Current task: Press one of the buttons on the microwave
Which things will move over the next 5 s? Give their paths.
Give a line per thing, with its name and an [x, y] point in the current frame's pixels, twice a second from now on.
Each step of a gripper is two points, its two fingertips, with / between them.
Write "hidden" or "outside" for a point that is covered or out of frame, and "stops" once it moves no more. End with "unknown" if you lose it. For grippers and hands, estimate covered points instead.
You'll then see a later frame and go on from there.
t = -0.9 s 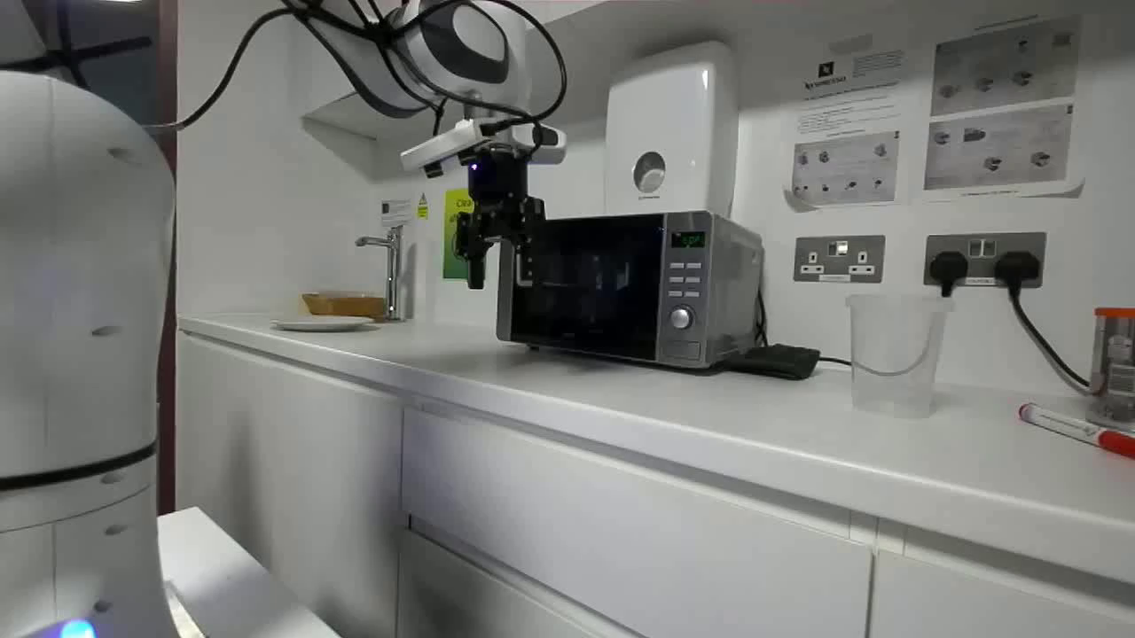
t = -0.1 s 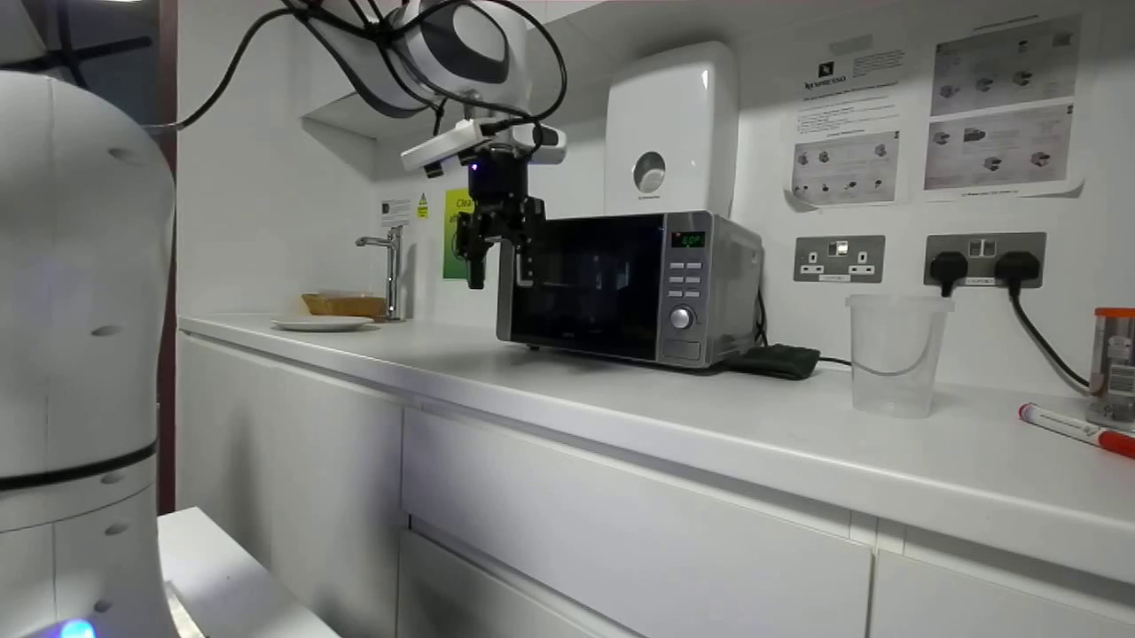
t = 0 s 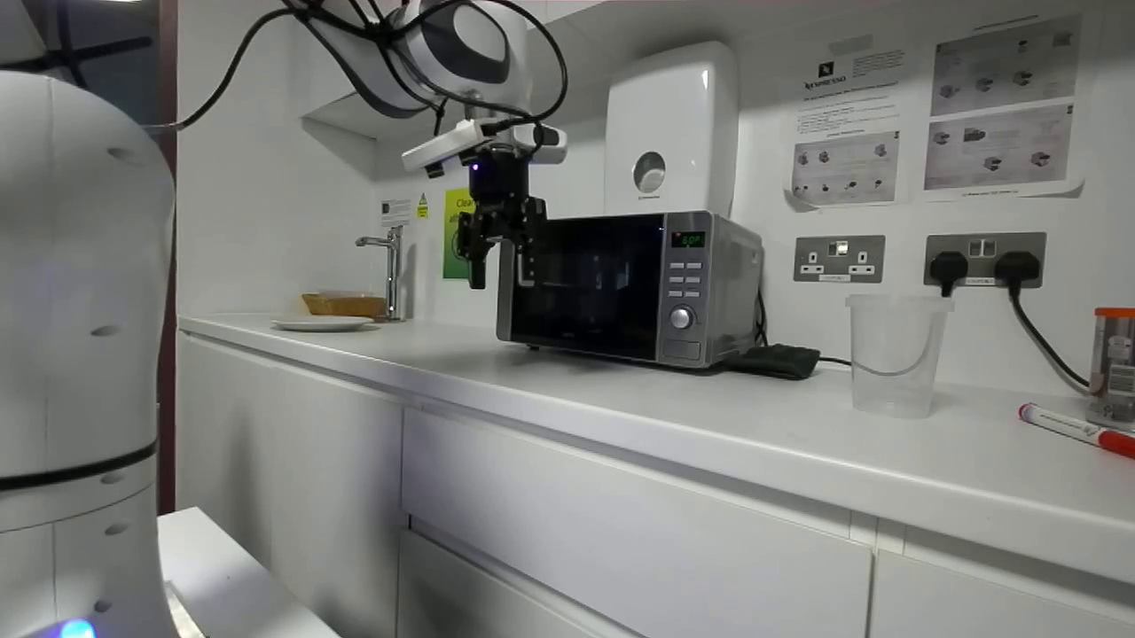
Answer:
gripper: [527, 286]/[482, 290] [603, 299]/[558, 307] [647, 306]/[620, 312] [660, 286]/[659, 286] [676, 275]/[675, 275] [685, 273]/[685, 273] [682, 272]/[682, 272] [679, 259]/[678, 259] [649, 295]/[648, 295] [662, 297]/[662, 297] [672, 304]/[672, 304]

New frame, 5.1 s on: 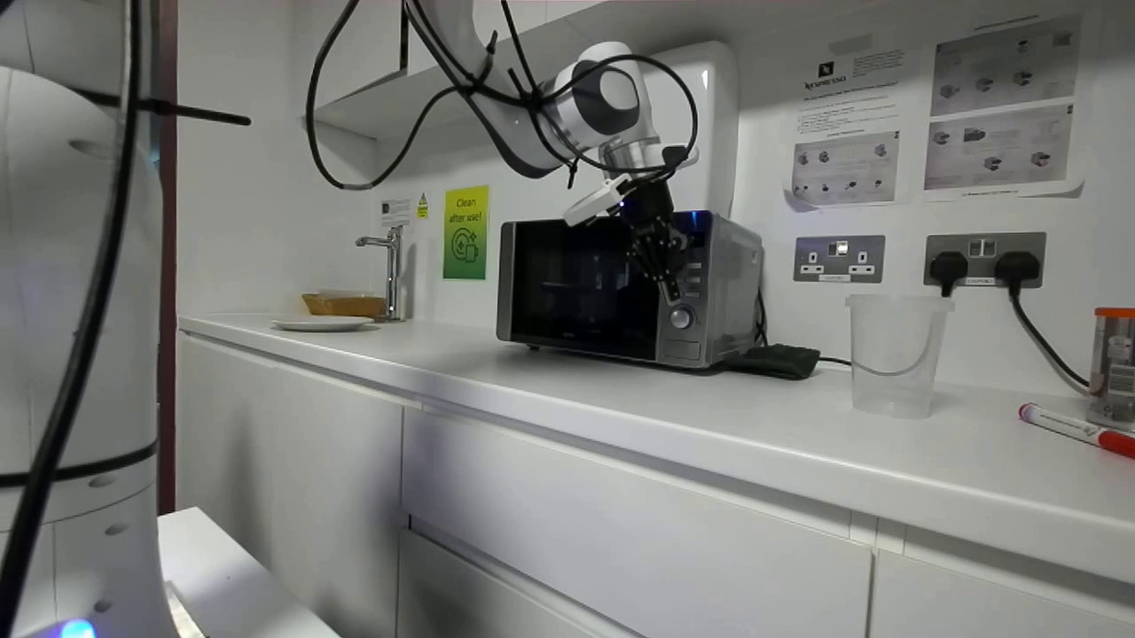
gripper: [674, 304]/[674, 304] [688, 295]/[688, 295] [693, 292]/[692, 292] [692, 294]/[692, 294] [690, 297]/[690, 297] [688, 299]/[688, 299] [690, 299]/[690, 299] [695, 296]/[694, 296] [660, 312]/[660, 312] [631, 311]/[631, 311] [608, 273]/[607, 273]

